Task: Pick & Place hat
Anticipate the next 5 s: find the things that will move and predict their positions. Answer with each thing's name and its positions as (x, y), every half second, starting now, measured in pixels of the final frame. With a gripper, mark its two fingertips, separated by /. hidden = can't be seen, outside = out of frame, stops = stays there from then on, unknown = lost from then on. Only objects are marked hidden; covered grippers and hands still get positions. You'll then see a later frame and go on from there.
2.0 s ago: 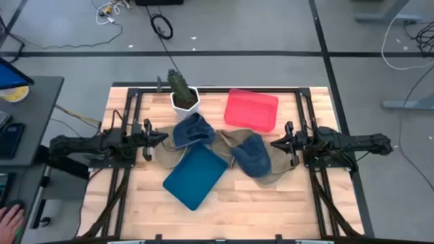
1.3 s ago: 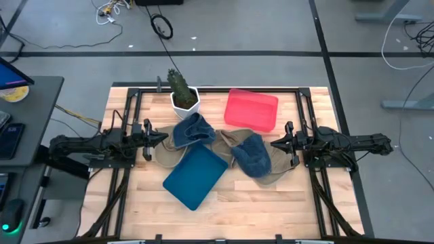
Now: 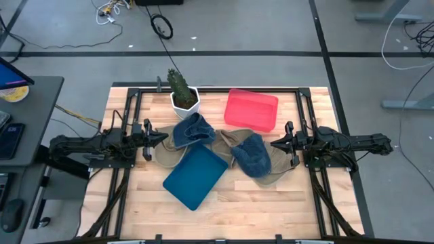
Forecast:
robot's left gripper: (169, 135)/(169, 136) (169, 134)/(169, 135) (166, 130)/(166, 130) (151, 114)/(151, 114) (155, 102)/(155, 102) (153, 95)/(153, 95) (160, 98)/(160, 98) (171, 102)/(171, 102) stops
robot's right gripper: (270, 145)/(270, 144) (270, 145)/(270, 144) (270, 145)/(270, 144) (295, 124)/(294, 123) (287, 113)/(287, 112) (271, 115)/(271, 114) (269, 133)/(272, 126) (260, 143)/(267, 135) (259, 149)/(266, 142) (259, 152)/(264, 146) (265, 147)/(265, 147)

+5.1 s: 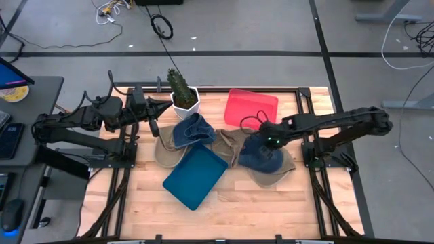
blue denim cap: (261, 153) (265, 124) (256, 96) (252, 98) (253, 102) (255, 106) (254, 111) stops
robot's right gripper: (266, 146)/(266, 146) (271, 116)/(271, 116) (262, 89)/(262, 89) (255, 90)/(255, 90) (252, 97)/(252, 97) (257, 101)/(257, 101) (254, 104)/(254, 104) (254, 104)/(259, 98) (241, 121)/(241, 111) (217, 137)/(217, 126) (207, 141)/(208, 131)

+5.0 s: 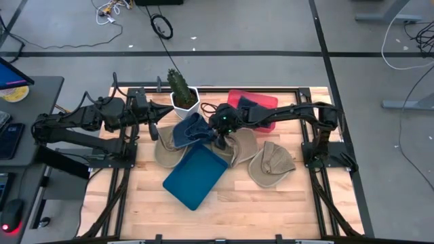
blue denim cap: (193, 131) (197, 130) (201, 129) (212, 109) (215, 96) (215, 90) (213, 91) (210, 92) (201, 70) (191, 54) (186, 52)
robot's left gripper: (174, 108)/(174, 108) (174, 108)/(174, 108) (174, 108)/(174, 108) (175, 106)/(178, 118) (194, 107)/(198, 125) (199, 100)/(206, 117) (199, 97)/(205, 109) (201, 102)/(201, 103) (193, 83)/(193, 83) (162, 68)/(162, 68) (174, 73)/(174, 73)
robot's right gripper: (207, 141)/(208, 131) (208, 137)/(208, 136) (210, 123)/(210, 123) (223, 97)/(223, 97) (225, 83)/(225, 83) (226, 78)/(226, 78) (225, 82)/(225, 82) (224, 88)/(224, 87) (237, 77)/(238, 72) (235, 78)/(231, 76) (213, 85)/(209, 80)

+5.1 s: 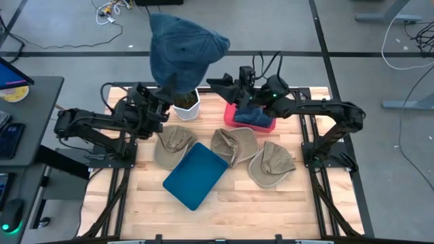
blue denim cap: (184, 52) (206, 61) (209, 62) (220, 61) (229, 83) (232, 120) (225, 131) (221, 137) (221, 136) (220, 132) (201, 122)
robot's left gripper: (176, 73)/(176, 74) (194, 81)/(194, 82) (195, 81)/(195, 83) (201, 84)/(204, 97) (192, 88)/(196, 104) (193, 102)/(194, 120) (204, 126)/(201, 141) (205, 133)/(200, 148) (203, 139)/(201, 145) (202, 137)/(201, 139) (189, 110)/(188, 113)
robot's right gripper: (211, 86)/(207, 80) (213, 87)/(208, 81) (215, 88)/(214, 87) (227, 84)/(227, 84) (250, 99)/(250, 98) (246, 131)/(246, 131) (239, 145)/(239, 145) (238, 144)/(238, 144) (237, 143)/(237, 143) (237, 139)/(236, 138) (247, 118)/(243, 113)

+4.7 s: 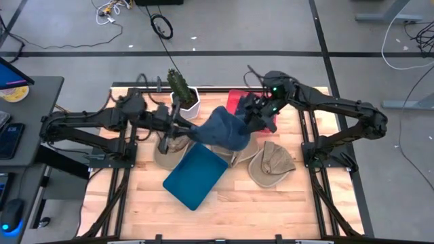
blue denim cap: (221, 130) (188, 116) (184, 99) (183, 89) (186, 89) (192, 89) (202, 84) (236, 83) (248, 90) (248, 100) (248, 107)
robot's left gripper: (198, 128)/(197, 131) (183, 96)/(183, 99) (170, 74)/(170, 77) (169, 72)/(170, 74) (176, 74)/(177, 76) (176, 74)/(177, 76) (172, 71)/(179, 86) (164, 72)/(172, 87) (170, 75)/(177, 90) stops
robot's right gripper: (241, 133)/(238, 131) (246, 105)/(245, 98) (234, 98)/(233, 94) (221, 98)/(216, 97) (208, 97)/(203, 95) (206, 98)/(205, 98) (216, 90)/(216, 90) (249, 86)/(249, 86) (259, 91)/(259, 91) (253, 104)/(253, 104) (257, 106)/(257, 106)

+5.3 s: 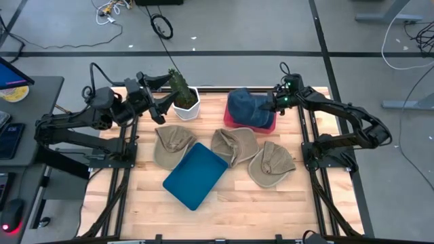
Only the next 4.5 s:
robot's left gripper: (172, 76)/(179, 92) (172, 77)/(180, 92) (173, 77)/(180, 92) (173, 77)/(180, 92) (173, 77)/(180, 93) (173, 77)/(180, 93) (175, 81)/(183, 97) (173, 107)/(181, 118) (144, 124)/(158, 125) (151, 126)/(165, 130)
robot's right gripper: (258, 109)/(259, 109) (257, 111)/(257, 111) (259, 107)/(260, 108) (256, 104)/(263, 109) (264, 109)/(271, 113) (271, 101)/(277, 103) (279, 109)/(281, 109) (281, 121)/(281, 121) (279, 122)/(281, 122) (275, 122)/(280, 121)

